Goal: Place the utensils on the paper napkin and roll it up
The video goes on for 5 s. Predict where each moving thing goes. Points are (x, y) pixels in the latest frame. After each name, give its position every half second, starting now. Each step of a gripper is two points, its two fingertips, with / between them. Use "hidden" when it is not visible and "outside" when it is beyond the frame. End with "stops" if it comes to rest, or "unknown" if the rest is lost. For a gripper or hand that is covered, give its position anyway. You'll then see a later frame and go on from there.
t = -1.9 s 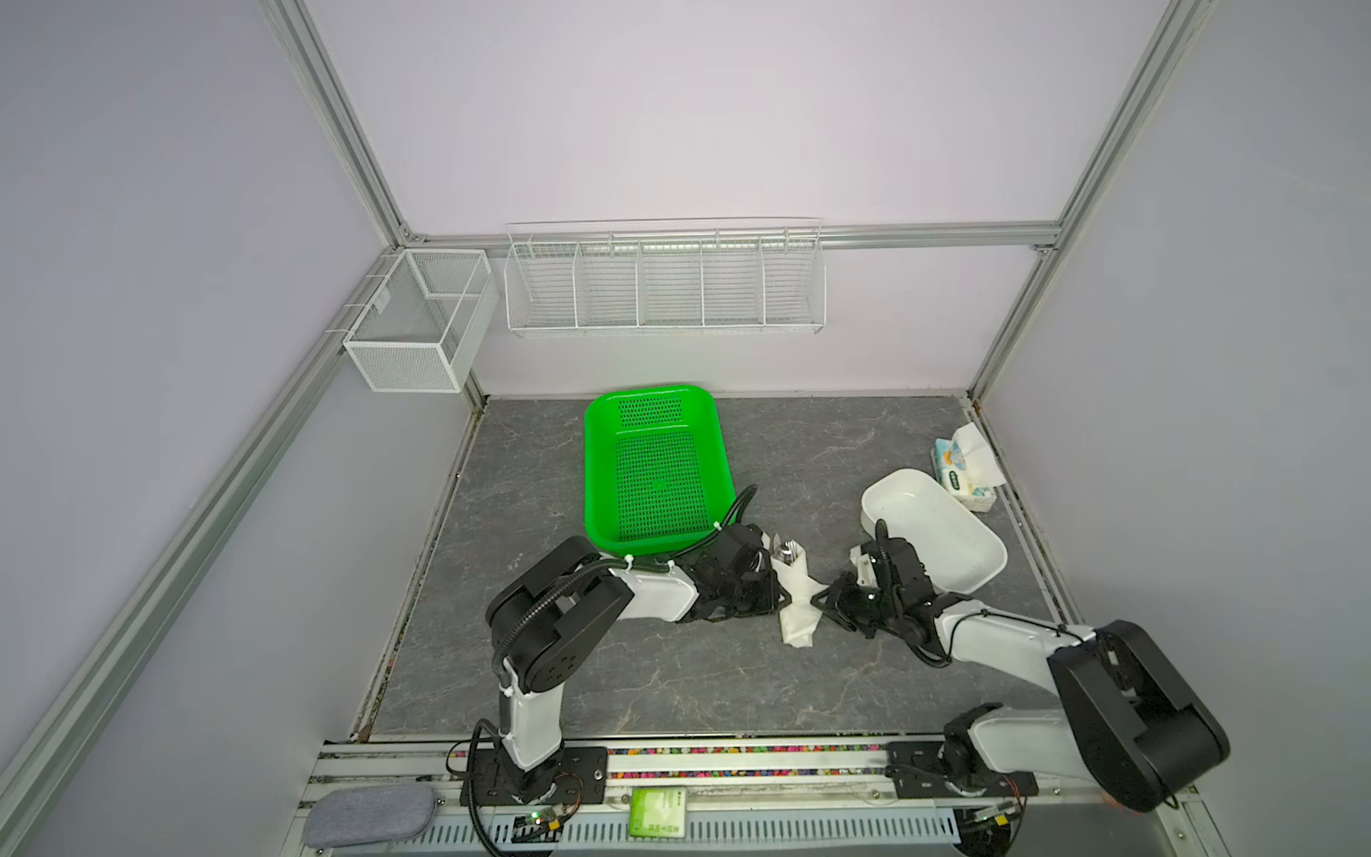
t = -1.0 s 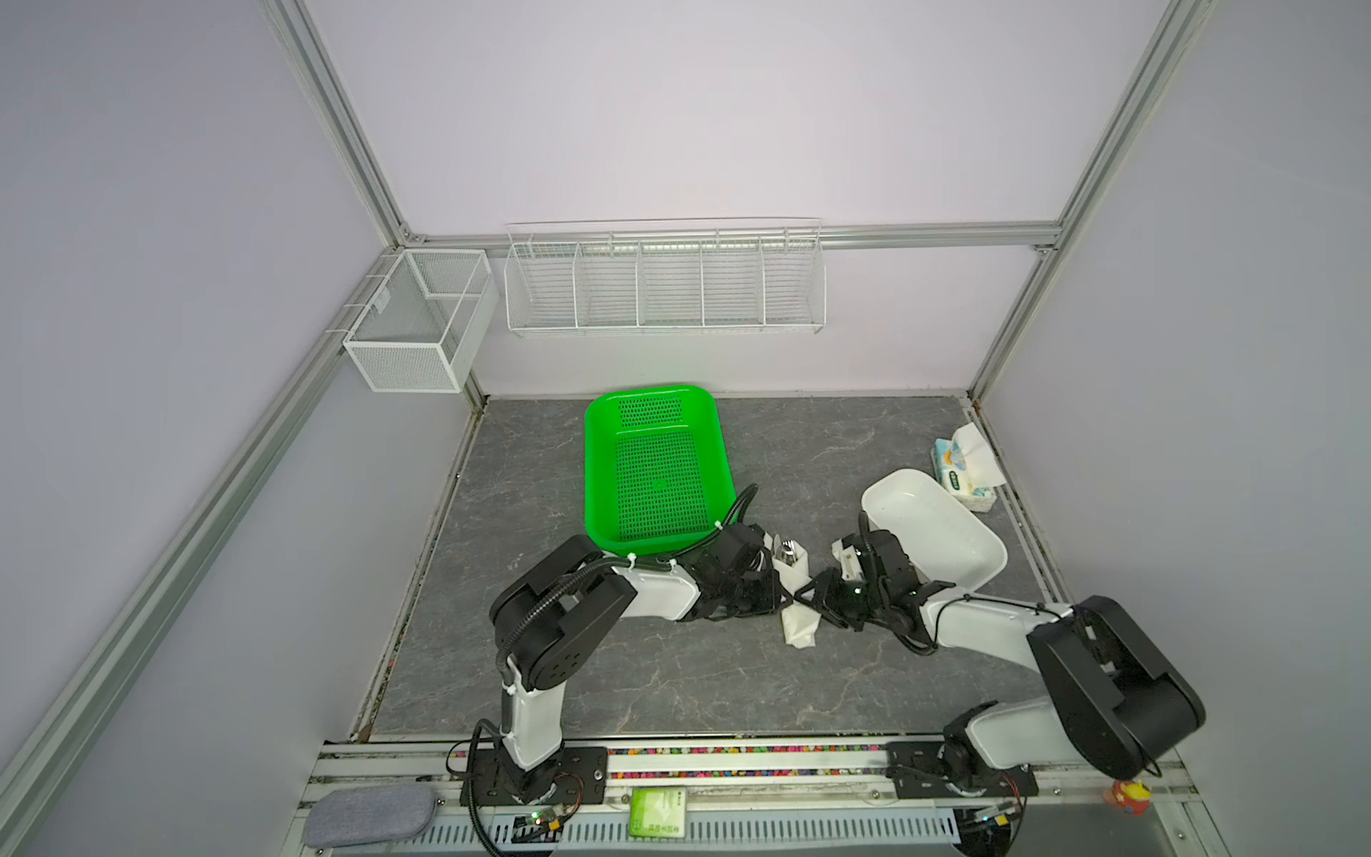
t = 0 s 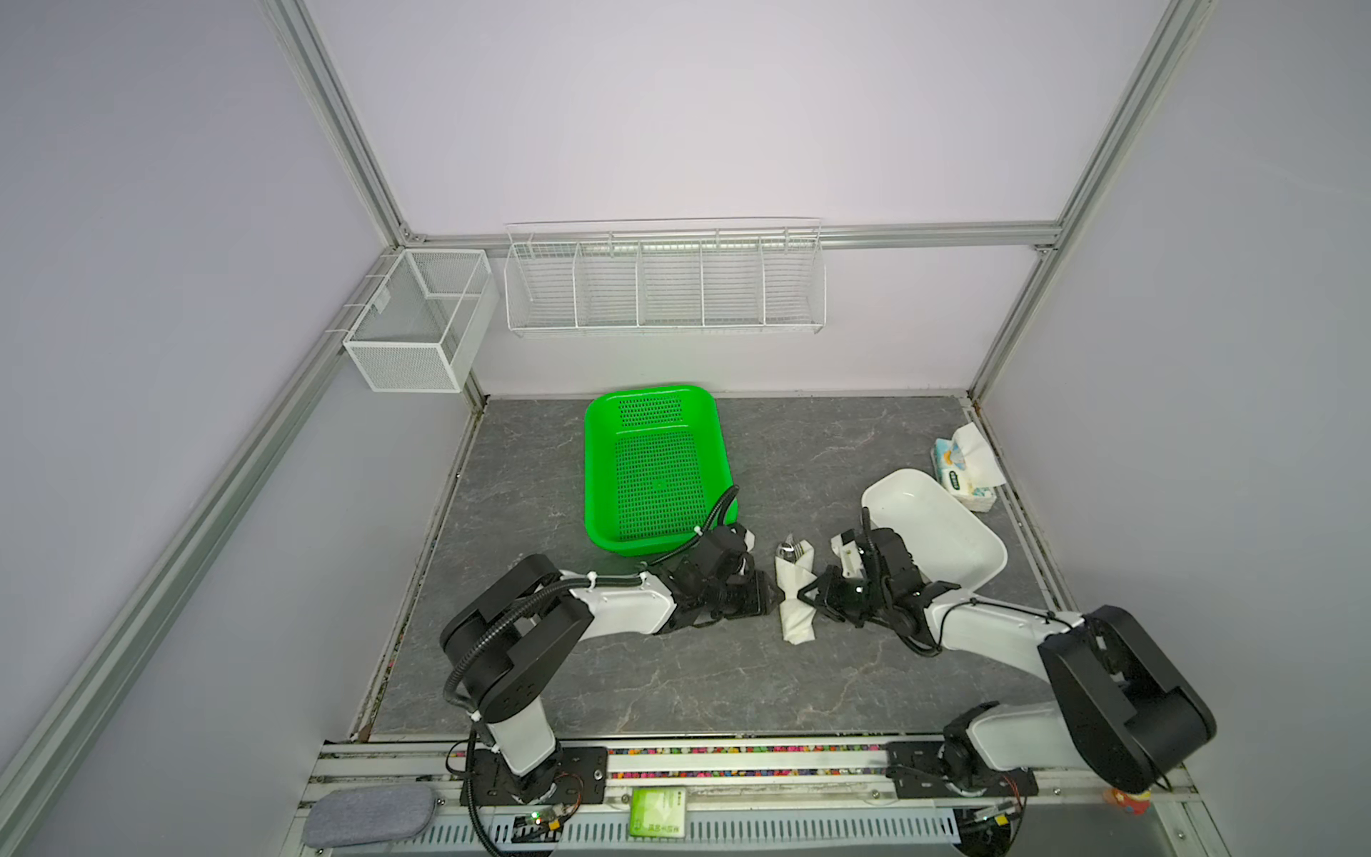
white napkin roll with utensils: (795, 589) (799, 576) (803, 563) (799, 544) (799, 536) stops
robot's left gripper: (764, 600)/(783, 597) (754, 576)/(779, 574) (747, 559)/(775, 556) (778, 551)/(799, 547) (791, 539)/(806, 532) (804, 525)/(813, 519) (808, 521)/(812, 517) stops
robot's right gripper: (798, 595)/(801, 597) (801, 585)/(803, 587) (805, 566)/(808, 567) (803, 547)/(805, 548) (802, 540)/(804, 540) (800, 536)/(801, 537) (799, 533)/(801, 533) (798, 533)/(799, 534) (799, 533)/(801, 534) (812, 521)/(817, 525) (817, 522)/(818, 523)

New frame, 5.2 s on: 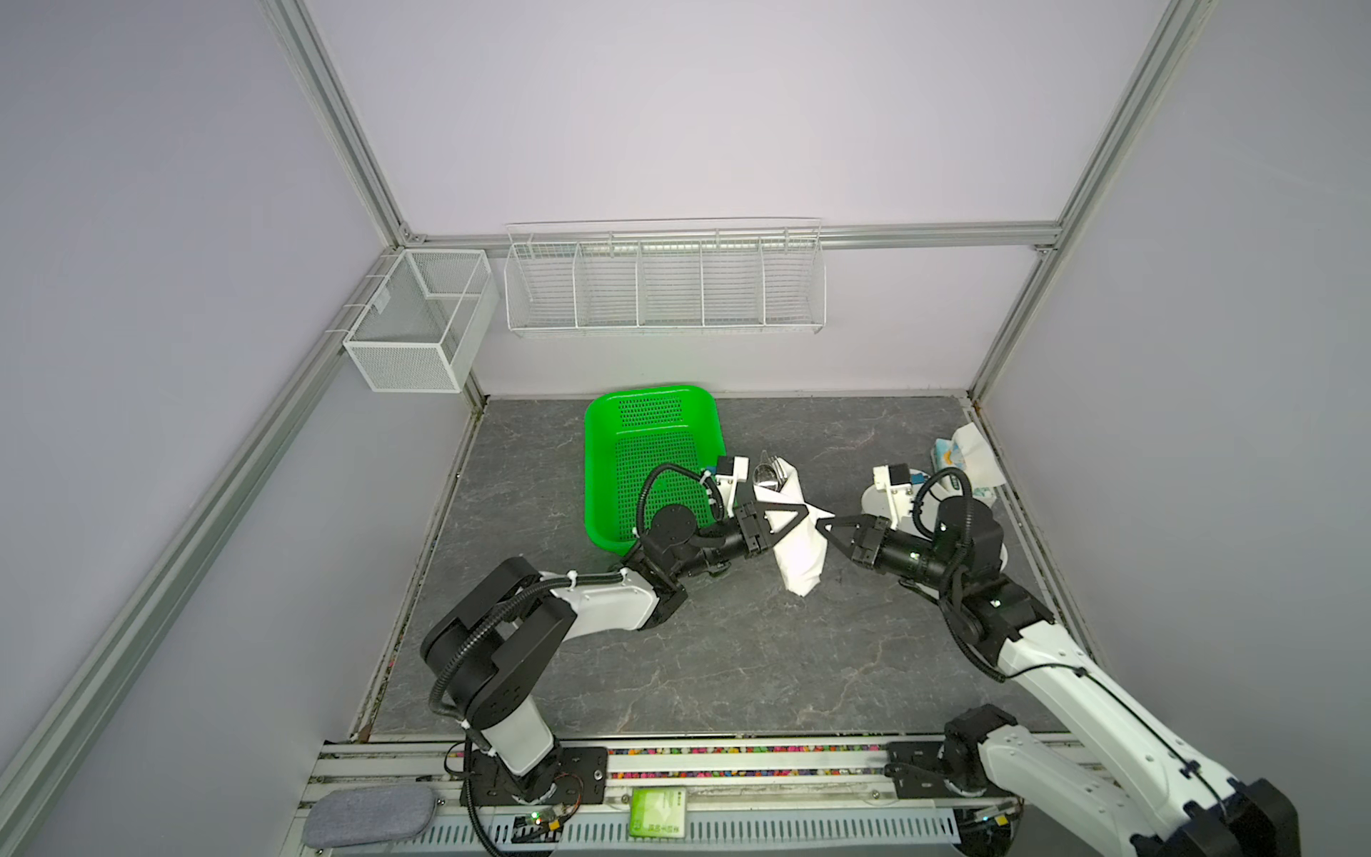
robot's right gripper: (816, 523)/(817, 524) (810, 527)/(811, 527) (838, 520)/(853, 524) (795, 528)/(816, 525) (783, 535)/(805, 531) (777, 538)/(798, 534) (772, 541)/(789, 536) (771, 542)/(780, 538) (776, 541)/(778, 540) stops

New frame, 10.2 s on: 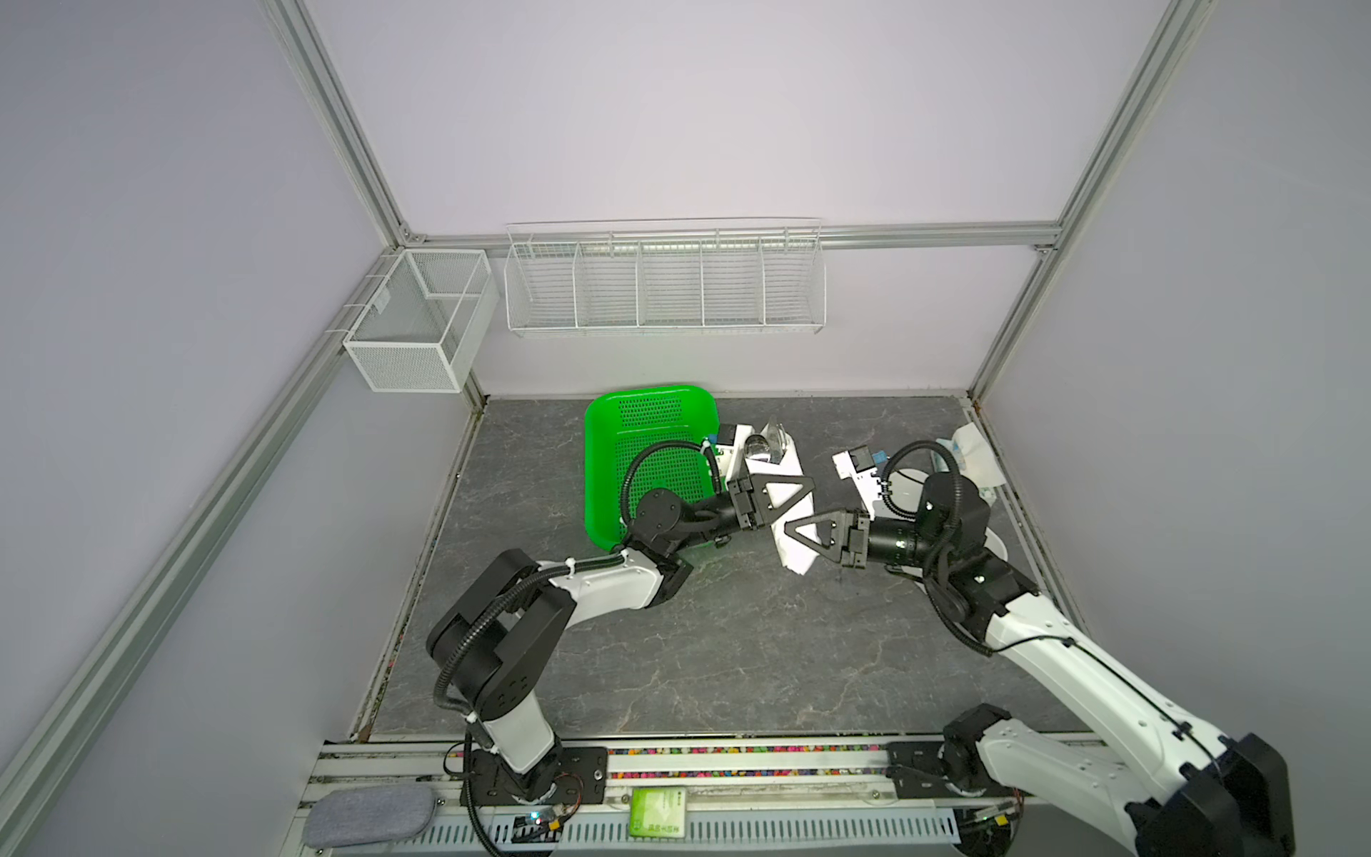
white napkin roll with utensils: (784, 501) (785, 502) (786, 503) (786, 505) (764, 494) (702, 475) (684, 475) (688, 472) stops
robot's left gripper: (814, 487)/(813, 486) (813, 490)/(812, 489) (811, 492)/(810, 490) (809, 493)/(809, 492) (789, 486)/(789, 485) (709, 474)/(711, 472) (698, 477)/(701, 476) (702, 471)/(704, 469) stops
robot's right gripper: (784, 527)/(785, 527) (786, 529)/(786, 529) (787, 529)/(788, 529) (787, 530)/(788, 530) (791, 532)/(797, 529) (786, 517)/(797, 516) (766, 500)/(778, 501) stops

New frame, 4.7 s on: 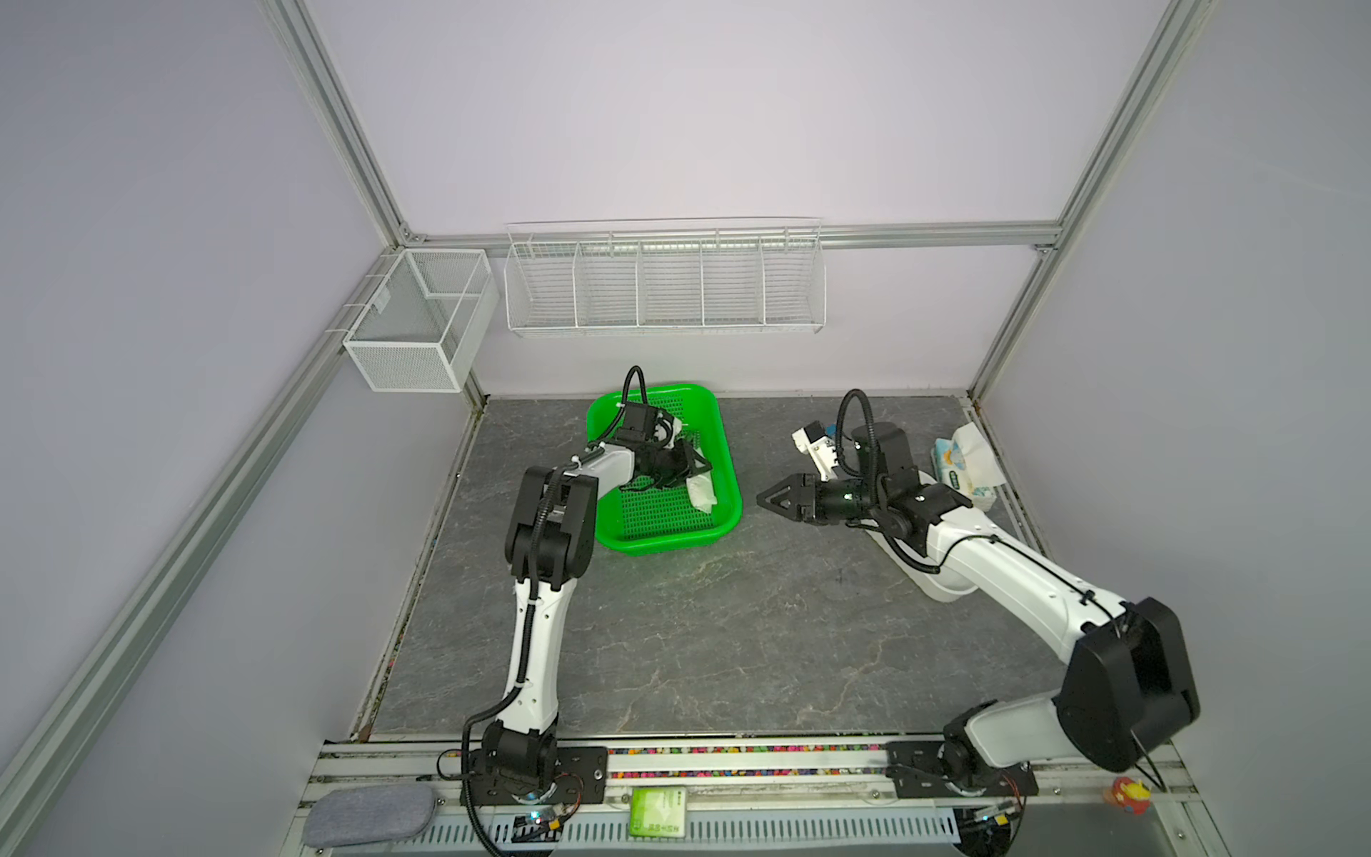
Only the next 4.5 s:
robot's left gripper: (705, 474)/(713, 469) (694, 473)/(713, 464) (677, 474)/(713, 458) (658, 487)/(698, 472) (594, 446)/(645, 437) (473, 535)/(529, 507) (484, 526)/(538, 504) (492, 517)/(547, 497) stops
robot's right gripper: (757, 500)/(771, 503) (757, 500)/(770, 504) (757, 500)/(771, 503) (762, 498)/(778, 501) (862, 464)/(898, 468) (918, 506)/(969, 515) (898, 483)/(947, 484) (889, 514)/(938, 512) (896, 504)/(943, 506) (896, 504)/(943, 507)

